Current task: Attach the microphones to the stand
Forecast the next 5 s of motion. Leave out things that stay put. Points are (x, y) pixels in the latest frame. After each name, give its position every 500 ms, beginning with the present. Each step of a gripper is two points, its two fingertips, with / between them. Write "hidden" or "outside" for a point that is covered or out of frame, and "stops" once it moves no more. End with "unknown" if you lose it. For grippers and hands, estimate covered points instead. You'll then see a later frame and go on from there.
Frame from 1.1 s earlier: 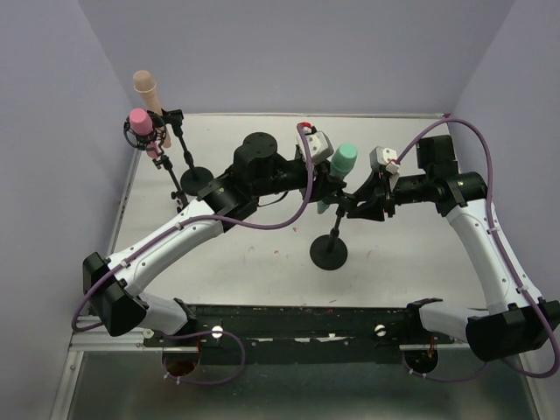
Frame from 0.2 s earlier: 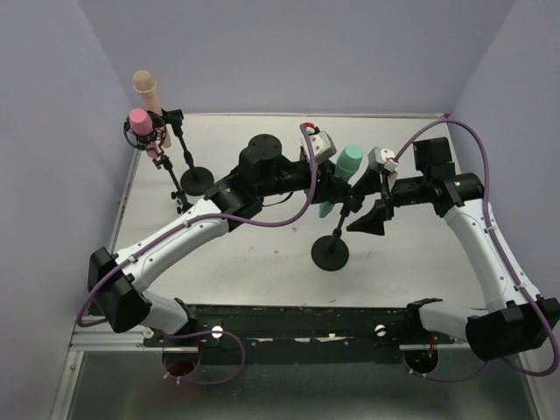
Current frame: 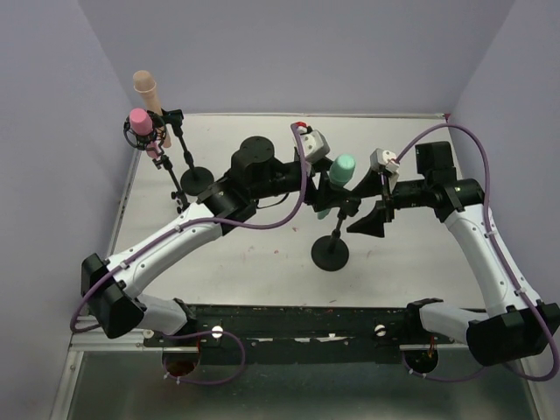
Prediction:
green microphone: (336, 186) (337, 183) (337, 183) (337, 183) (336, 181) (338, 172) (371, 121) (457, 85) (442, 89) (369, 92) (226, 101)
black round-base microphone stand: (333, 234) (333, 234) (333, 234) (333, 234) (333, 234) (336, 227) (366, 183) (432, 145) (415, 148) (359, 153) (248, 164)
robot's left gripper: (339, 167)/(352, 193) (293, 171)/(313, 203) (243, 205)/(267, 232) (238, 215)/(262, 239) (236, 214)/(261, 237) (233, 212)/(259, 235) (232, 212)/(258, 235) (230, 211)/(256, 234) (229, 211)/(256, 233) (226, 209)/(253, 231) (201, 220)/(229, 236)
robot's right gripper: (347, 227)/(346, 197) (349, 239)/(349, 209) (344, 243)/(342, 216) (338, 234)/(335, 216) (335, 229)/(333, 221) (333, 224)/(332, 222) (364, 173)/(364, 171) (433, 136)/(436, 136) (430, 144)/(433, 143) (356, 149)/(358, 146) (235, 154)/(236, 151)

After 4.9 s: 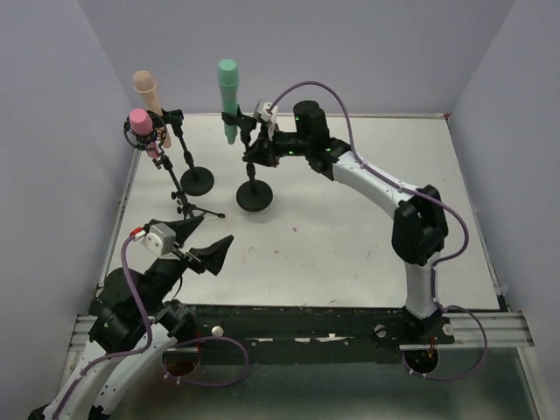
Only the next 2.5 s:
green microphone: (229, 100) (213, 107) (229, 114) stops
robot's left gripper: (204, 216)/(233, 234) (204, 233)/(231, 244) (207, 236)/(233, 246) (207, 239)/(232, 249) (225, 220)/(252, 238) (223, 222)/(249, 242)
robot's right gripper: (244, 157)/(245, 154) (233, 161)/(234, 159) (240, 174)/(242, 168) (267, 193)/(275, 170) (373, 161)/(404, 147) (405, 190)/(435, 195)

